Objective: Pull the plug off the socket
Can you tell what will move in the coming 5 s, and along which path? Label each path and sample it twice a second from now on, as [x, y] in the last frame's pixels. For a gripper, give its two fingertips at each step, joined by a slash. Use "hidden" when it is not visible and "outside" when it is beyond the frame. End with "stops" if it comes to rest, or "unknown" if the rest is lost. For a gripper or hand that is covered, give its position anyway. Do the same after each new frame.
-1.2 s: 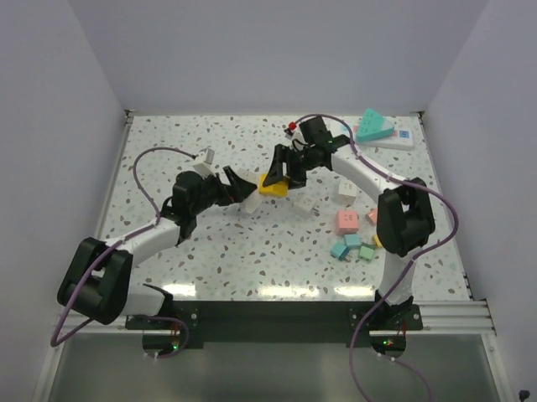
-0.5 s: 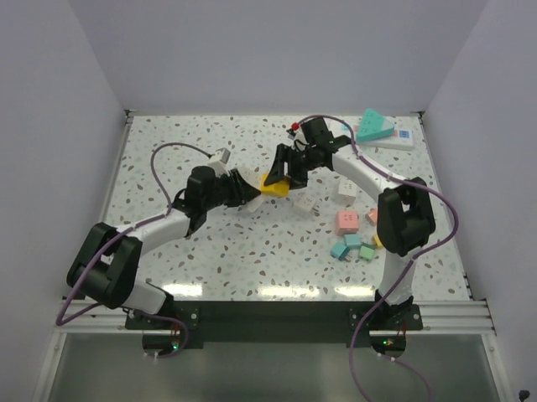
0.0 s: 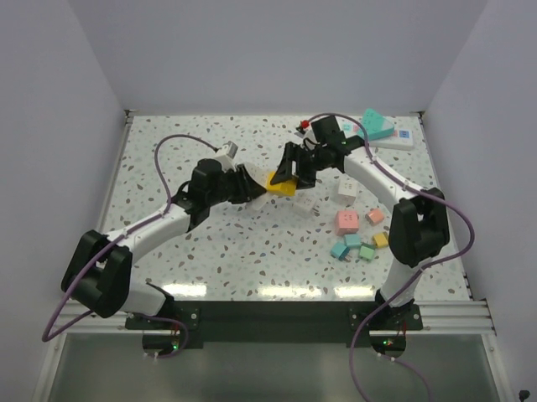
yellow cube plug: [282, 183] [288, 177] [287, 177] [295, 176] [303, 175] [325, 211] [331, 230] stops
white triangular socket: [255, 186] [258, 177] [255, 175] hidden hidden [224, 152] [239, 161] [253, 172] [263, 190] [262, 198] [264, 198]
robot's left gripper: [255, 189]/[262, 189] [259, 181]/[267, 181] [255, 179]/[262, 178] [253, 175]/[260, 175] [216, 169]/[225, 166] [226, 154]/[234, 152] [238, 166]/[245, 165] [257, 173]/[261, 174] [264, 195]/[264, 197] [265, 202]/[263, 205] [267, 192]/[264, 199]
robot's right gripper: [274, 184]/[287, 189] [281, 178]/[294, 183] [281, 176]/[293, 182] [280, 174]/[292, 180] [295, 175]/[308, 181] [314, 229]/[332, 229] [314, 227]/[342, 227] [297, 191]/[323, 190] [274, 188]/[287, 184] [274, 205]/[277, 203] [272, 213]/[275, 212]

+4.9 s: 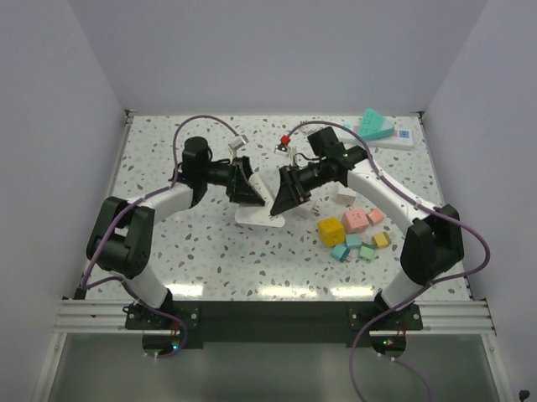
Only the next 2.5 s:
white triangular socket: [260, 203] [290, 171] [318, 131] [330, 116] [333, 112] [333, 112]
robot's left gripper: [268, 194]/[264, 202] [224, 165]/[234, 165] [220, 178]/[233, 176] [219, 182]/[232, 180] stops
robot's right gripper: [272, 212]/[275, 211] [296, 178]/[302, 180] [323, 124]/[328, 130] [326, 119]/[332, 130] [335, 117]/[349, 136] [344, 153]/[367, 163]

